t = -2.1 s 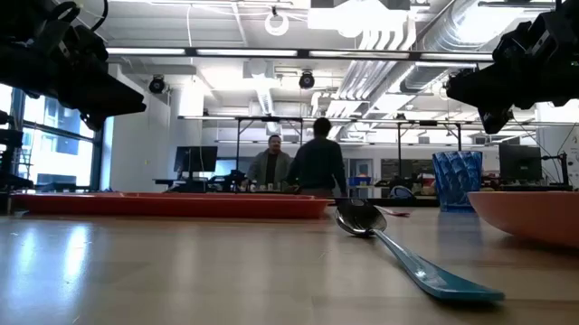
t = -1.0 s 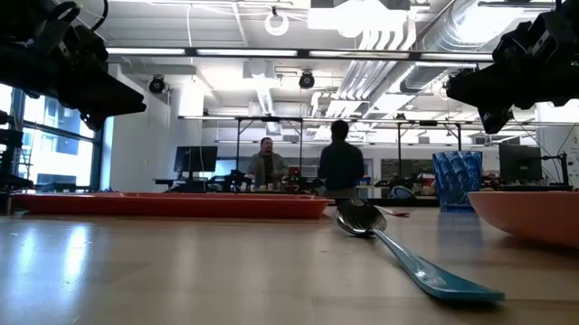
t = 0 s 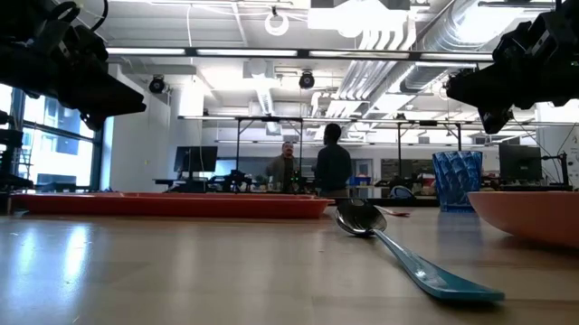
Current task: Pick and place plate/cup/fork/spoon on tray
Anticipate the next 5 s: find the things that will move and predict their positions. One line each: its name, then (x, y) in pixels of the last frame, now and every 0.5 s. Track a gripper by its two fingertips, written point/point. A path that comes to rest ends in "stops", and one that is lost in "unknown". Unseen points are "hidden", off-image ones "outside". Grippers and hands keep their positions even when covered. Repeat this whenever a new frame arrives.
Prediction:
robot's right gripper: (449, 90)/(447, 96) (449, 90)/(447, 96) (449, 90)/(447, 96) (449, 90)/(447, 96) (445, 62)/(443, 69) (461, 4)/(458, 12) (455, 22)/(457, 26) (459, 58)/(463, 59) (453, 95)/(457, 97) (446, 130)/(453, 130) (440, 152)/(447, 152)

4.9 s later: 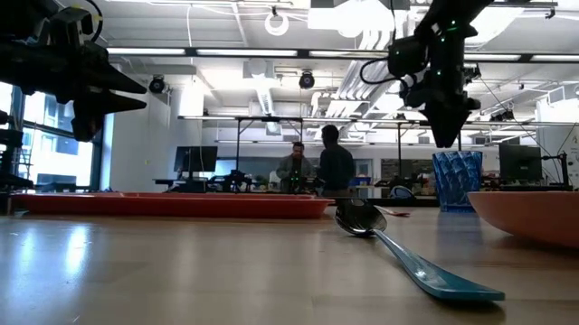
blue textured cup: (458, 181) (458, 181) (458, 181) (431, 158) (385, 121) (339, 83) (319, 96) (306, 121) (299, 145) (295, 159) (280, 157)
robot's right gripper: (440, 149)/(447, 149) (440, 160)/(447, 159) (445, 160)/(445, 160) (420, 141)/(420, 141) (363, 91)/(363, 91) (336, 61)/(336, 61) (323, 49)/(323, 49) (313, 100)/(313, 100) (311, 133)/(311, 133) (308, 145)/(308, 145) (291, 139)/(291, 139)

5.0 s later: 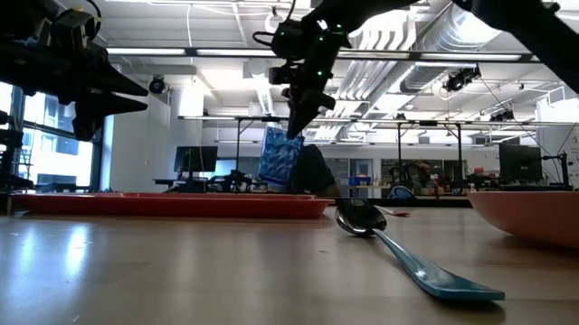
blue textured cup: (280, 157) (292, 174) stops
robot's left gripper: (147, 106)/(148, 96) (147, 106)/(148, 96) (147, 106)/(148, 96) (147, 106)/(148, 96) (147, 106)/(148, 96) (147, 106)/(148, 96) (148, 106)/(148, 96) (148, 106)/(147, 96) (148, 107)/(148, 97) (151, 99)/(150, 85) (156, 56)/(153, 40)
robot's right gripper: (291, 139)/(291, 139) (299, 155)/(299, 155) (297, 155)/(297, 155) (290, 153)/(289, 153) (284, 151)/(283, 151) (274, 130)/(274, 129) (274, 97)/(275, 98) (298, 89)/(300, 91) (313, 71)/(315, 73) (328, 62)/(329, 63) (388, 67)/(390, 68)

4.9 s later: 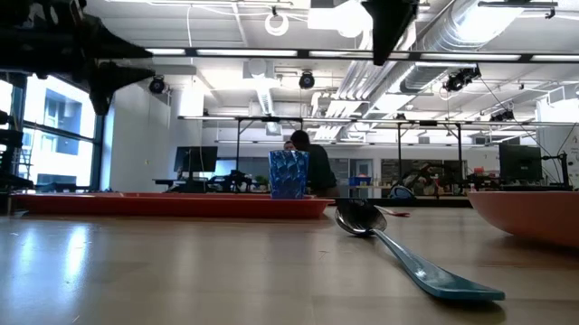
robot's left gripper: (156, 70)/(153, 55) (165, 26)/(162, 11) (198, 15)/(200, 2) outside outside (241, 29)/(248, 20) (234, 60)/(242, 53) (226, 68)/(234, 61) stops
robot's right gripper: (380, 66)/(382, 67) (414, 80)/(417, 81) (419, 87)/(422, 88) (418, 90)/(421, 91) (416, 91)/(420, 92) (407, 95)/(414, 97) (391, 109)/(401, 112) (383, 147)/(393, 149) (373, 183)/(383, 184) (371, 199)/(380, 199) (374, 212)/(383, 212)

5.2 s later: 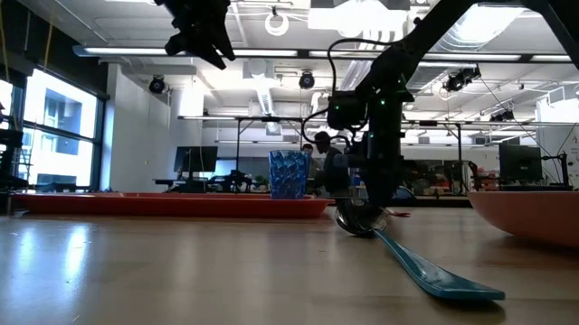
orange-handled fork: (379, 209) (382, 201) (384, 157) (373, 95) (345, 47) (313, 27) (277, 26) (260, 75) (254, 137) (267, 199) (273, 232)
robot's left gripper: (225, 68)/(233, 61) (222, 70)/(230, 64) (207, 79)/(214, 73) (183, 88)/(190, 85) (179, 89)/(185, 87) stops
robot's right gripper: (376, 212)/(380, 212) (380, 204)/(380, 204) (376, 155)/(376, 155) (370, 94)/(371, 94) (342, 47)/(342, 47) (308, 27)/(309, 28) (256, 23)/(256, 23) (245, 69)/(245, 69) (245, 148)/(246, 148) (271, 187)/(272, 187) (278, 226)/(278, 226)

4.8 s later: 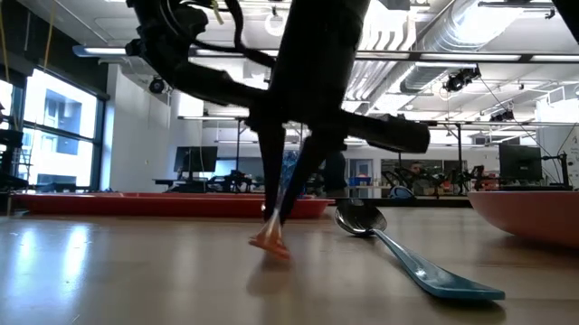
robot's left gripper: (178, 89)/(186, 86) (178, 89)/(186, 86) (178, 89)/(186, 86) (178, 89)/(186, 86) (179, 89)/(185, 87) (179, 89)/(185, 86) (185, 86)/(195, 81) (209, 67)/(222, 57) (244, 44)/(257, 30) (279, 51)/(295, 33) (306, 23)/(321, 2)
robot's right gripper: (277, 219)/(277, 219) (276, 226)/(281, 228) (271, 225)/(281, 227) (276, 198)/(298, 202) (301, 117)/(316, 118) (308, 74)/(319, 74) (336, 15)/(343, 16) (411, 20)/(417, 21) (448, 29)/(453, 31) stops

